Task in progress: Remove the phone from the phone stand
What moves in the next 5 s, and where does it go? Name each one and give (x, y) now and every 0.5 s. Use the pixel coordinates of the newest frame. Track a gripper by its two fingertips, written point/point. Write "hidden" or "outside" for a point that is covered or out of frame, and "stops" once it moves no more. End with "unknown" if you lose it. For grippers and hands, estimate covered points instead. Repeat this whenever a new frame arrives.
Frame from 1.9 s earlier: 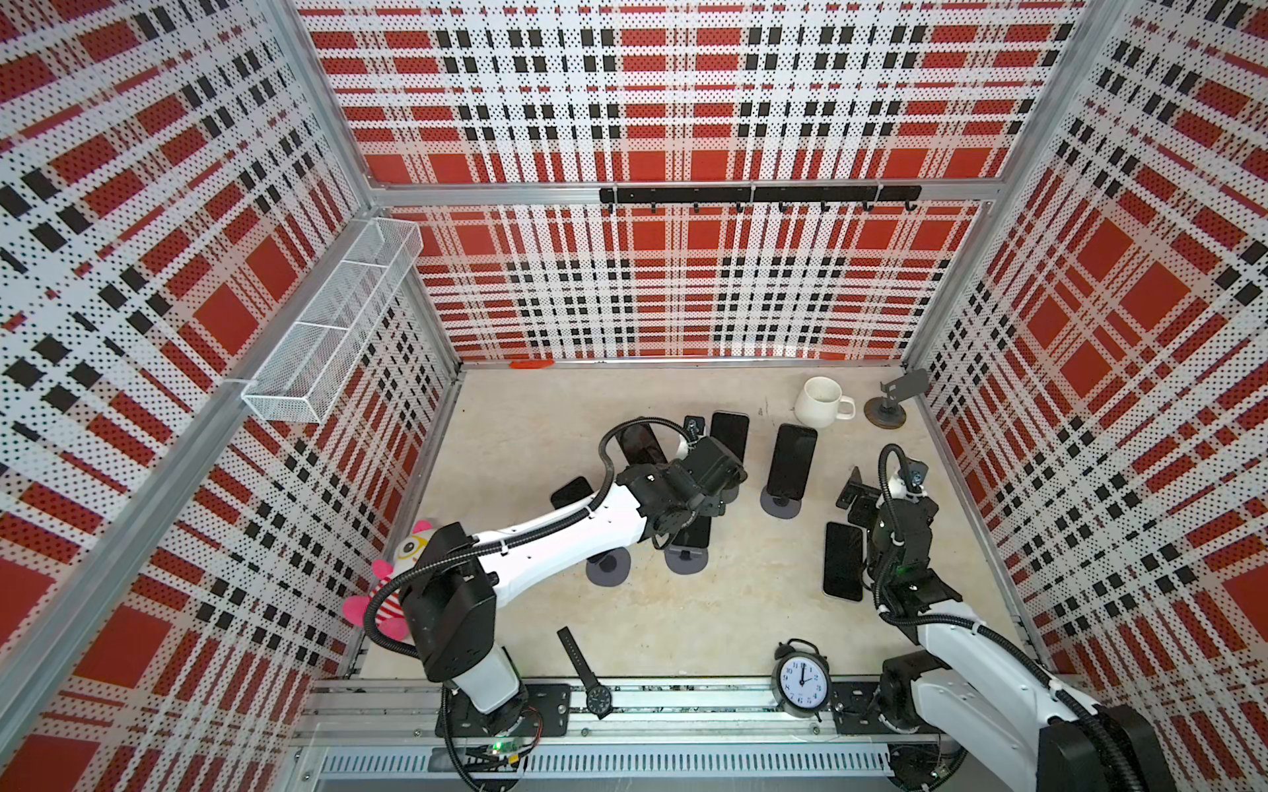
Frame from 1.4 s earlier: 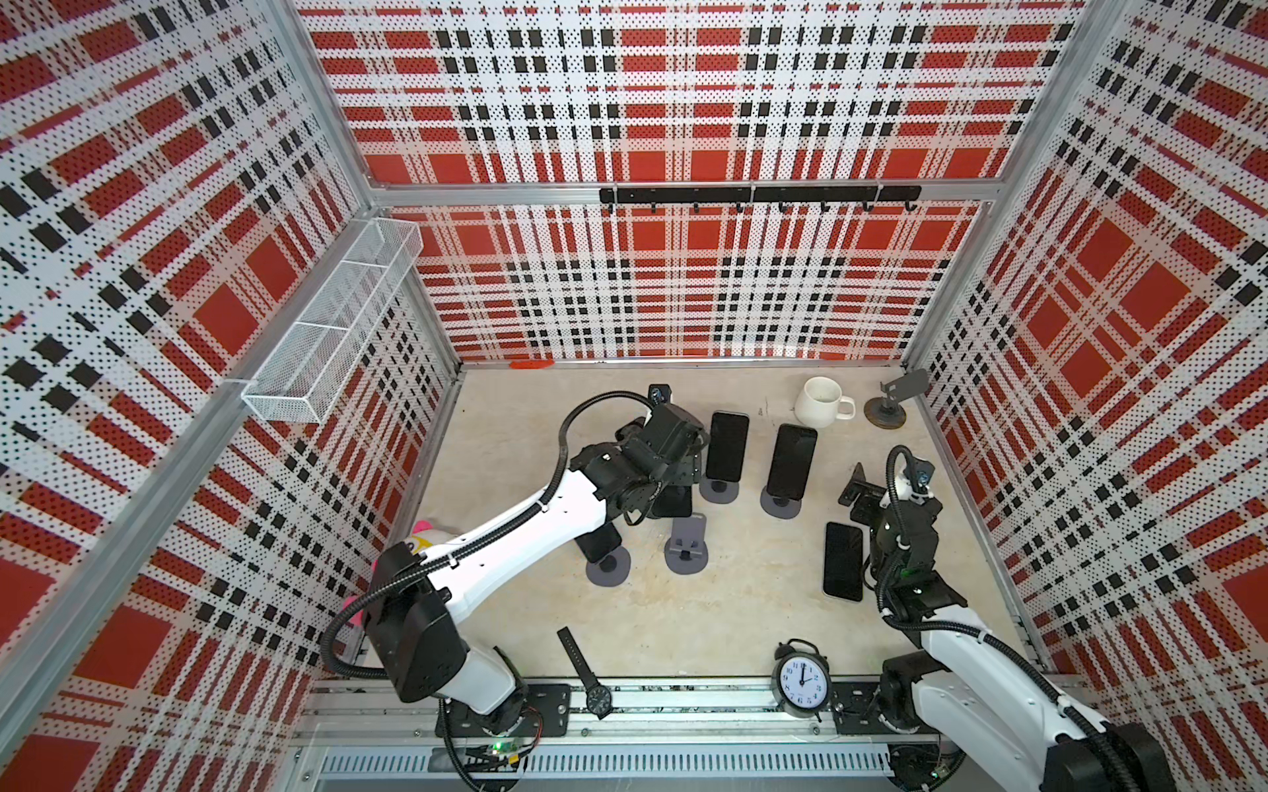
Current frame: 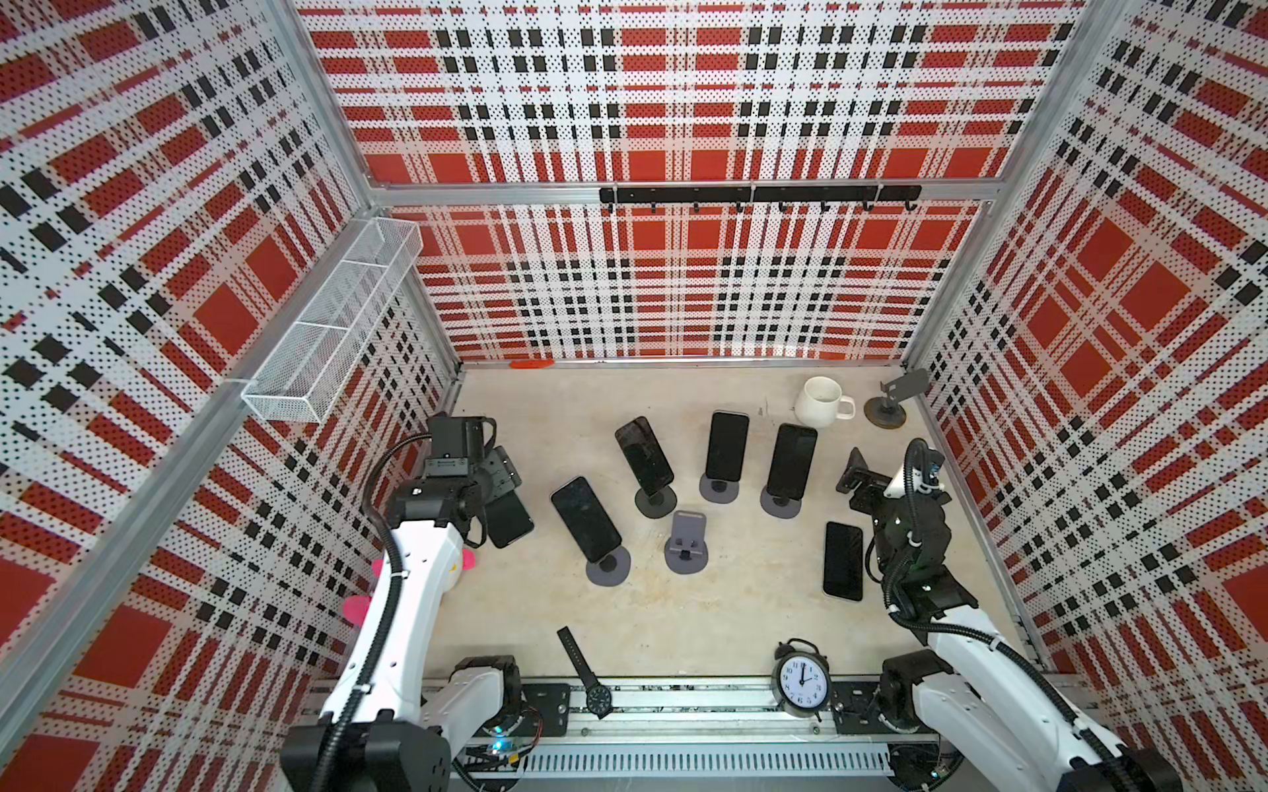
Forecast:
black smartphone: (503, 511) (516, 532) (524, 536) (527, 530) (527, 528) (526, 523) stops
robot's left gripper: (467, 489)/(506, 468) (485, 523)/(520, 502) (503, 530)/(534, 509) (504, 520)/(535, 499) (504, 519)/(535, 499) (504, 518)/(532, 495) (505, 511)/(533, 487) (504, 509)/(532, 485) (465, 460)/(500, 433) (474, 414)/(527, 392) (476, 416)/(530, 396)
robot's right gripper: (854, 451)/(907, 468) (861, 449)/(915, 467) (863, 449)/(917, 467) (868, 447)/(922, 466) (868, 448)/(922, 468) (869, 449)/(923, 469) (876, 450)/(930, 471) (876, 451)/(930, 472) (841, 453)/(892, 462) (762, 470)/(801, 451) (711, 503)/(734, 480)

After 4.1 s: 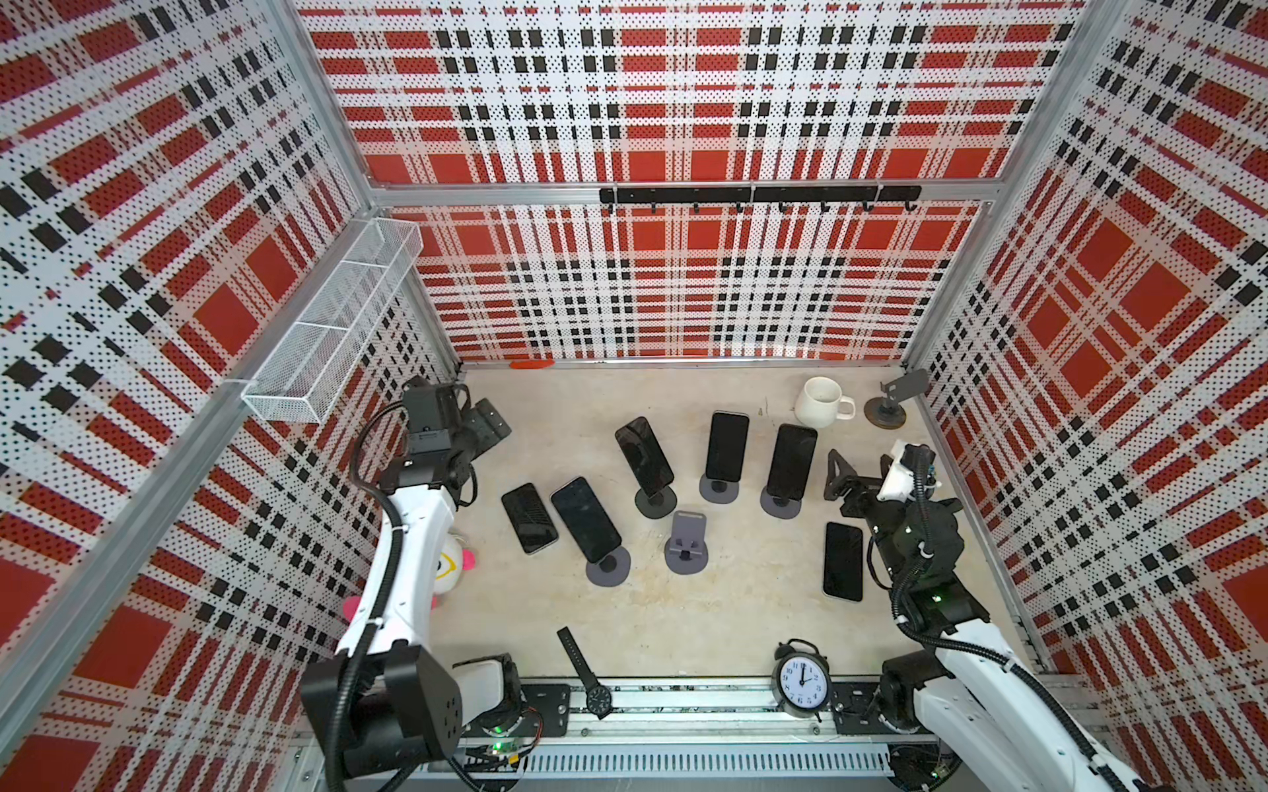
purple-grey phone stand: (685, 543) (685, 543) (685, 543) (685, 543) (685, 543) (684, 541) (703, 476) (763, 387) (775, 357) (760, 372) (755, 386)
robot's left gripper: (455, 444)/(498, 414) (473, 414)/(527, 392) (478, 417)/(532, 397) (488, 430)/(539, 411) (483, 433)/(534, 414) (485, 434)/(536, 415) (481, 421)/(532, 401) (483, 417)/(533, 397) (489, 435)/(536, 412) stops
robot's right gripper: (831, 452)/(880, 458) (747, 474)/(779, 452) (703, 507)/(726, 483) (684, 510)/(701, 491) (681, 526)/(692, 511) (682, 526)/(683, 525) (713, 467)/(713, 465) (795, 364)/(796, 364) (791, 337)/(792, 337) (774, 355)/(775, 355) (768, 368)/(770, 368)

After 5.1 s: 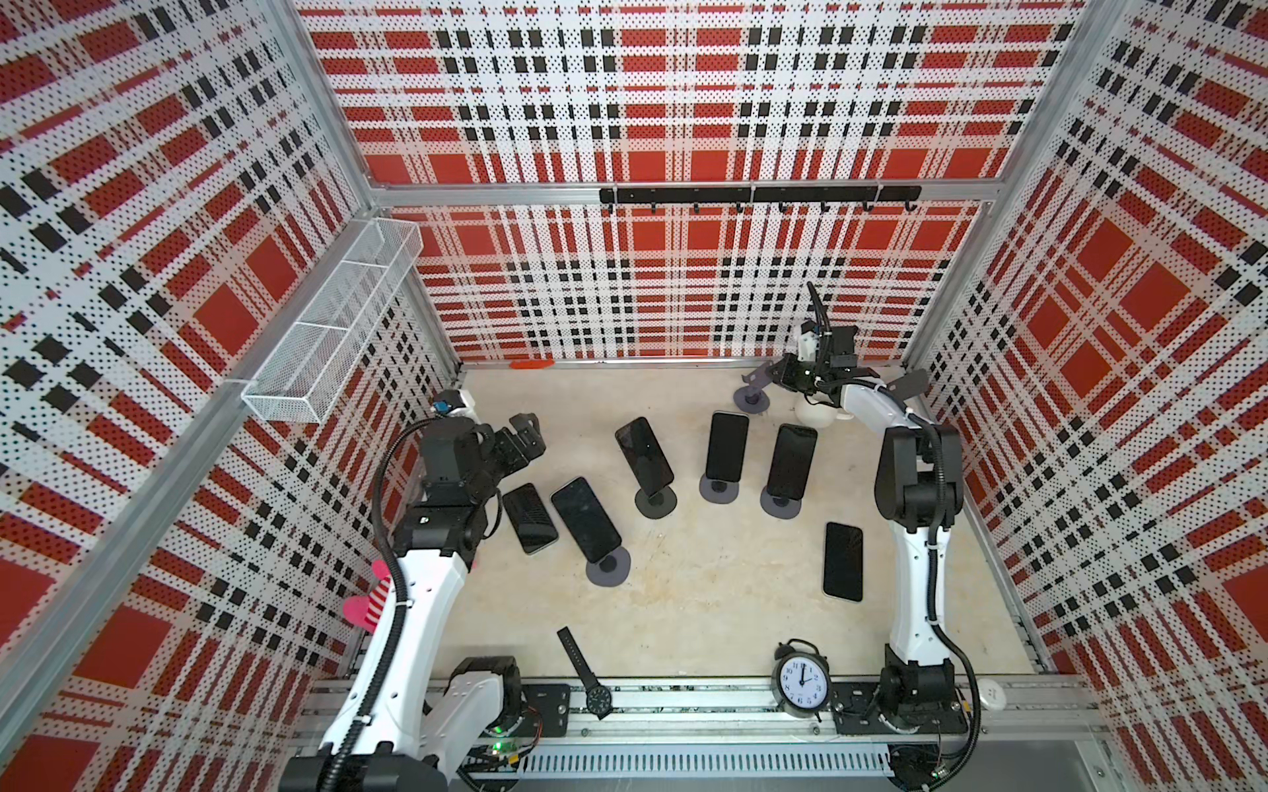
robot's left gripper: (490, 442)/(536, 418) (469, 443)/(516, 417) (446, 427)/(499, 403) (485, 420)/(536, 399) (568, 420)/(623, 407) (540, 407)/(594, 387) (535, 410)/(588, 390) (534, 410)/(587, 390) (539, 410)/(591, 390) stops
robot's right gripper: (768, 369)/(769, 370) (765, 372)/(774, 376) (779, 350)/(792, 354) (813, 360)/(835, 366) (826, 392)/(882, 406) (803, 397)/(855, 419) (778, 413)/(830, 425) (780, 416)/(832, 424) (778, 427)/(824, 433) (777, 436)/(818, 443) (778, 438)/(816, 445)

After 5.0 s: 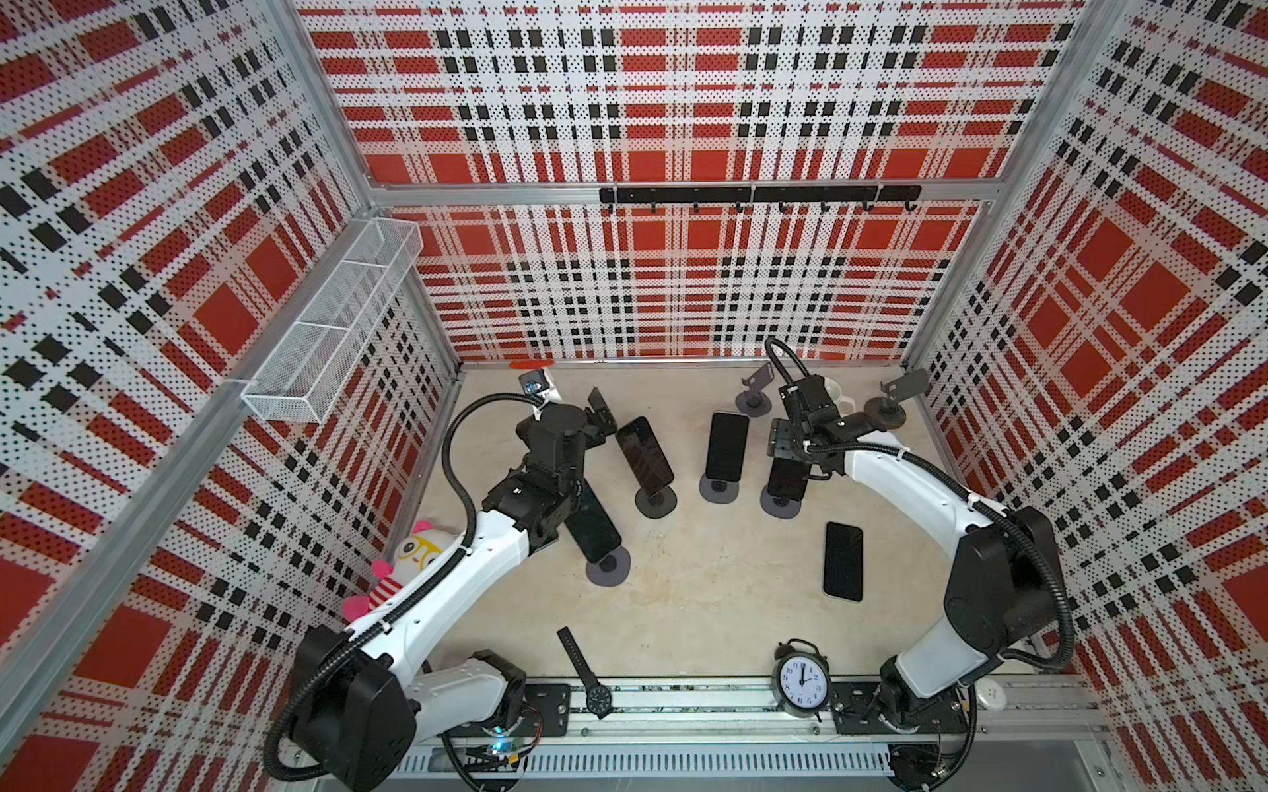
black smartphone: (790, 461) (794, 461) (799, 448) (800, 453) (769, 483) (736, 544) (729, 574) (733, 585) stops
robot's right gripper: (778, 438)/(816, 445) (780, 439)/(818, 445) (788, 421)/(827, 426) (783, 429)/(824, 430) (748, 460)/(786, 454) (710, 525)/(744, 512) (699, 563)/(731, 547) (706, 573)/(738, 557) stops

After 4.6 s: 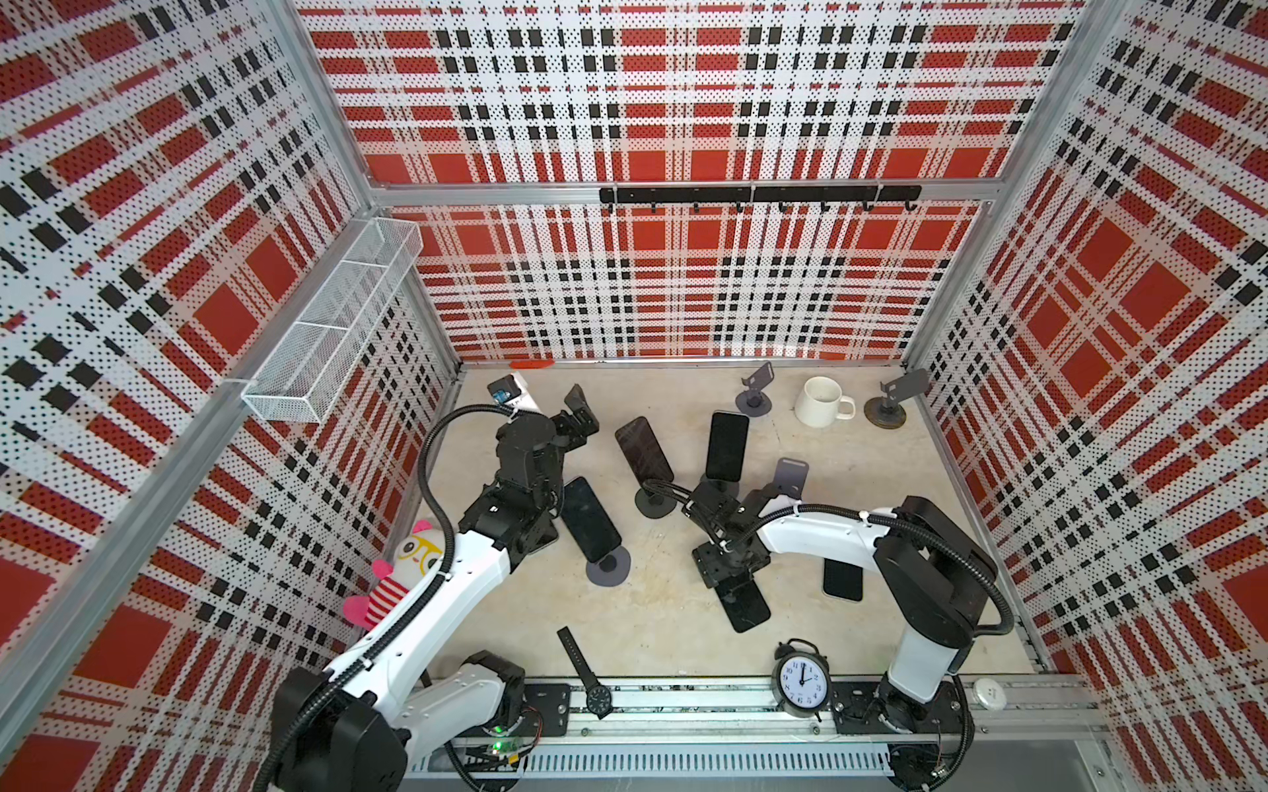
purple-grey phone stand: (785, 487) (785, 487) (785, 487) (785, 487) hidden (785, 487) (785, 487) (782, 489) (779, 488) (781, 471) (781, 414)
robot's right gripper: (706, 575)/(740, 559) (704, 569)/(740, 555) (704, 567)/(740, 554) (700, 539)/(740, 527) (736, 466)/(776, 463) (819, 445)/(859, 450) (789, 475)/(815, 477) (781, 469)/(798, 469) (787, 469)/(791, 469) (793, 452)/(795, 452) (793, 395)/(794, 395)

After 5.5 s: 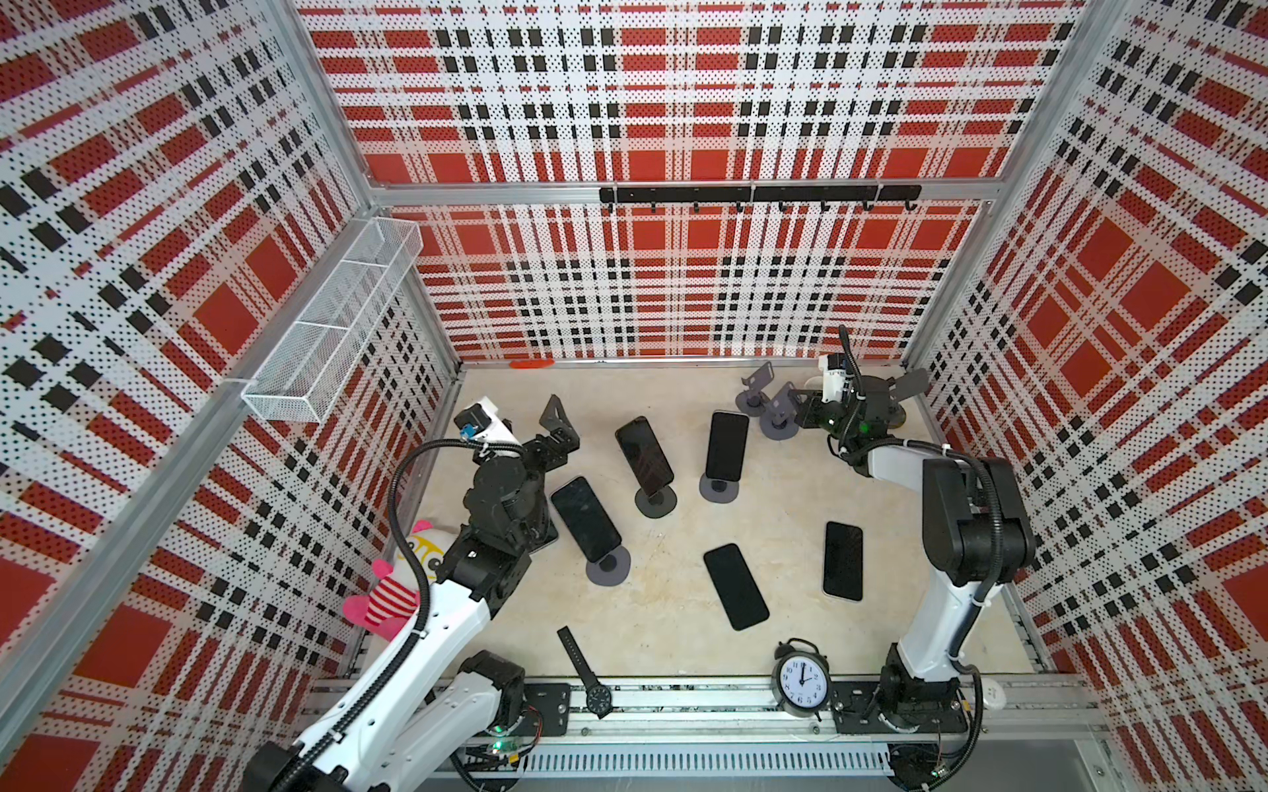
robot's left gripper: (508, 422)/(556, 399) (510, 423)/(558, 400) (520, 423)/(568, 401) (562, 411)/(613, 400) (580, 407)/(632, 397) (570, 408)/(622, 396) (551, 412)/(603, 398) stops
robot's right gripper: (791, 393)/(792, 393) (790, 397)/(795, 398) (794, 392)/(808, 394) (814, 392)/(834, 394) (759, 419)/(786, 421) (718, 421)/(766, 429) (703, 413)/(752, 420) stops

